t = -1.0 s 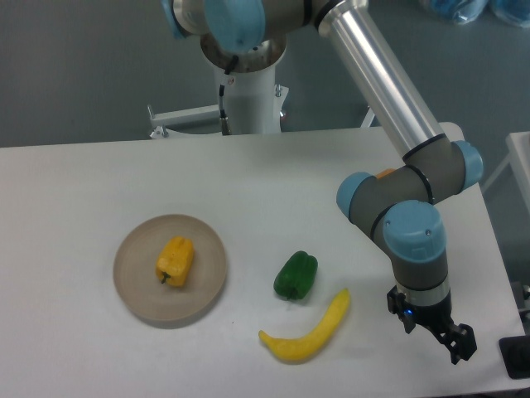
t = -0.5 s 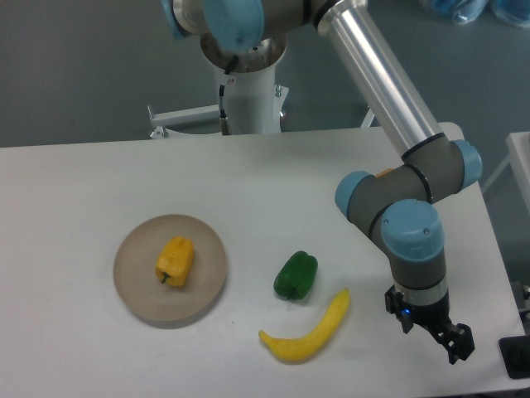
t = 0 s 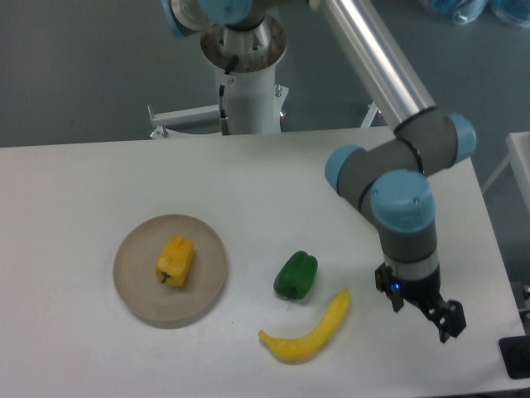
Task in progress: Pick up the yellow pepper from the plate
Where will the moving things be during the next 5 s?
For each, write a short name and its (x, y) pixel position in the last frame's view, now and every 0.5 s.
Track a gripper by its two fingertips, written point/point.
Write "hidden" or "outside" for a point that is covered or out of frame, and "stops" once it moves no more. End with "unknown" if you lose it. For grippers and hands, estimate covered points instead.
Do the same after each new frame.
yellow pepper: (175, 261) (175, 261) (175, 261) (175, 261) (175, 261) (175, 261) (175, 261) (174, 262) (171, 263) (208, 259) (304, 251)
gripper: (445, 338)/(401, 310) (427, 268)/(383, 242) (358, 223)/(313, 205) (265, 235)/(220, 220) (220, 246)/(177, 232) (202, 256)/(161, 241) (194, 257)/(154, 241) (184, 261)/(164, 253) (183, 262)/(165, 255) (211, 255)/(191, 247) (318, 247)/(296, 241)

